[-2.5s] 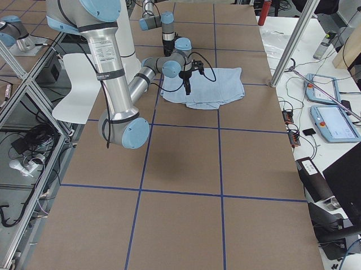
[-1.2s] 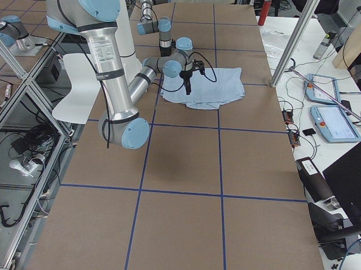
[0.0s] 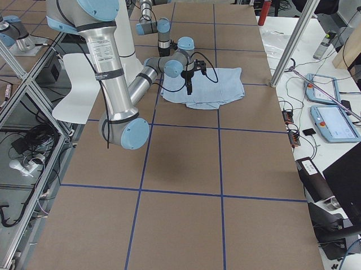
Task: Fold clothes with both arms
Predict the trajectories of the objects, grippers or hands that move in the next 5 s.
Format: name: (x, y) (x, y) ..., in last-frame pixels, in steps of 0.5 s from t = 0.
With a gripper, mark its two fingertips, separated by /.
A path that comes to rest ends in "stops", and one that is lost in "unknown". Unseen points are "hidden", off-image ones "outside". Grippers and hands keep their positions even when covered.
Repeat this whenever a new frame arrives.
robot's right gripper: (187, 84)/(189, 94) (187, 84)/(189, 95) (187, 84)/(189, 95) (187, 84)/(189, 95) (187, 85)/(189, 96) (187, 85)/(189, 96) (186, 85)/(189, 96) (186, 85)/(189, 96) (185, 82)/(185, 93) (178, 80)/(174, 90) (171, 81)/(164, 90)

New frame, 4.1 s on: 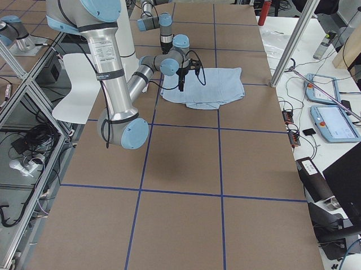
robot's right gripper: (183, 80)/(182, 91) (176, 80)/(171, 90) (170, 82)/(163, 90) (168, 86)/(161, 94) (168, 89)/(160, 96) (168, 90)/(160, 97) (167, 90)/(159, 97) (166, 90)/(159, 97) (166, 91)/(160, 97) (165, 93)/(162, 96) (164, 93)/(164, 93)

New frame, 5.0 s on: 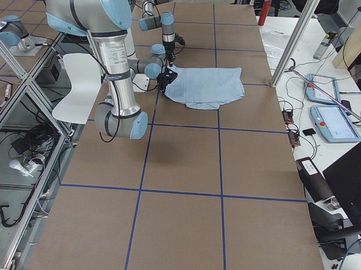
light blue shirt: (204, 87) (204, 86) (202, 85) (193, 83) (186, 82) (181, 82) (179, 82) (181, 83) (182, 84) stops
robot's left gripper: (171, 67)/(171, 67) (171, 66)/(171, 66) (168, 62)/(168, 62) (161, 55)/(161, 55) (151, 44)/(151, 44) (156, 46)/(156, 46) (177, 51)/(177, 51) (185, 58)/(185, 58) (190, 61)/(190, 61) (198, 62)/(198, 62) (202, 65)/(202, 65)
robot's right gripper: (164, 93)/(164, 93) (164, 90)/(164, 90) (163, 86)/(163, 86) (156, 76)/(156, 76) (148, 62)/(148, 62) (156, 66)/(156, 66) (166, 73)/(166, 73) (181, 77)/(181, 77) (191, 82)/(191, 82) (199, 86)/(199, 86) (202, 89)/(202, 89)

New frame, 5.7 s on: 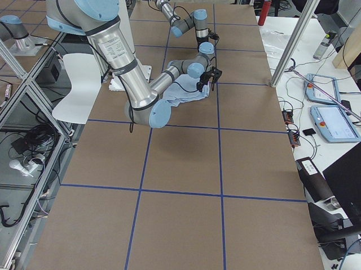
robot's left gripper: (203, 62)/(207, 64) (207, 53)/(212, 56) (205, 49)/(211, 52) (205, 48)/(210, 51) (204, 48)/(210, 50) (205, 47)/(210, 50) (208, 40)/(210, 44) (212, 26)/(213, 30) (212, 8)/(210, 13) outside/(209, 2) outside/(207, 2)
robot's right gripper: (206, 85)/(201, 92) (201, 79)/(196, 88) (193, 78)/(190, 88) (198, 83)/(197, 92) (209, 85)/(209, 93) (218, 81)/(218, 90) (226, 92)/(228, 103) (232, 120)/(237, 133) (228, 147)/(235, 162) (225, 163)/(229, 181) (214, 166)/(217, 185)

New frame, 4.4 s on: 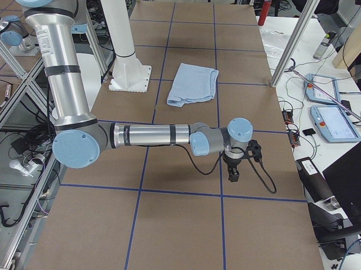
robot's left gripper: outside/(209, 2) outside/(207, 2) outside/(205, 2) outside stops
robot's right gripper: (226, 161)/(230, 179) (215, 167)/(218, 186) (210, 156)/(211, 175) (201, 152)/(199, 171) (195, 154)/(192, 173) (190, 159)/(186, 178) (190, 166)/(186, 186) stops

